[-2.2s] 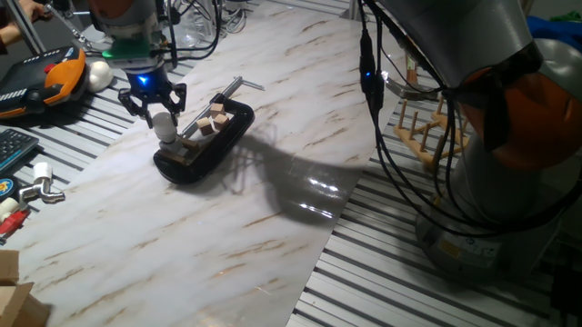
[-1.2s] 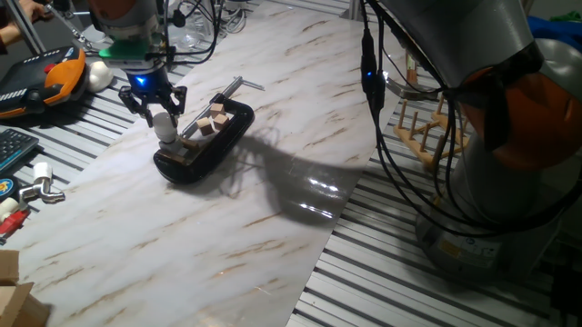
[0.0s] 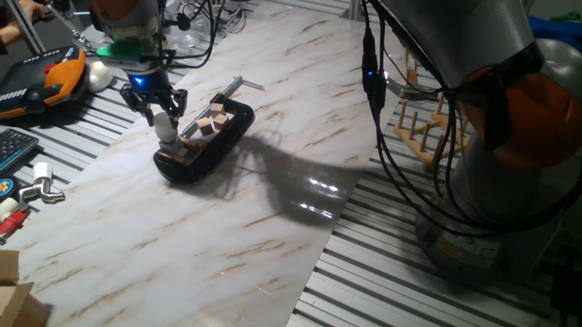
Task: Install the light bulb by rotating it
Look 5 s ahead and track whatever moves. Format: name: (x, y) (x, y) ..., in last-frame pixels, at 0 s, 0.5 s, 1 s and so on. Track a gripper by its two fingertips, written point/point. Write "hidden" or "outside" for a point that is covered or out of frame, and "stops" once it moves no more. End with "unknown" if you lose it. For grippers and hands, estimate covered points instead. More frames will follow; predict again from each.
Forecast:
gripper: (153, 122)/(172, 124) (153, 121)/(172, 125) (153, 120)/(171, 125) (154, 120)/(171, 125) (154, 120)/(171, 125) (153, 120)/(172, 126) (148, 118)/(176, 124) (147, 118)/(177, 119) (146, 119)/(177, 117) (146, 119)/(176, 113) (146, 117)/(174, 108)

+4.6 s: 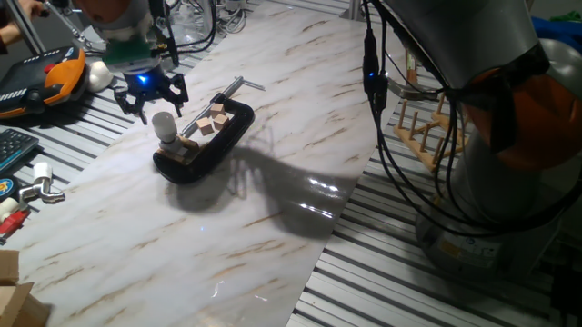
gripper: (146, 119)/(176, 112) (148, 115)/(172, 107) (152, 114)/(169, 106) (155, 114)/(166, 107) (155, 114)/(165, 107) (154, 115)/(167, 103) (155, 117)/(167, 103) (152, 120)/(170, 102) (153, 125)/(170, 106) (154, 128)/(170, 109) (154, 130)/(170, 110)

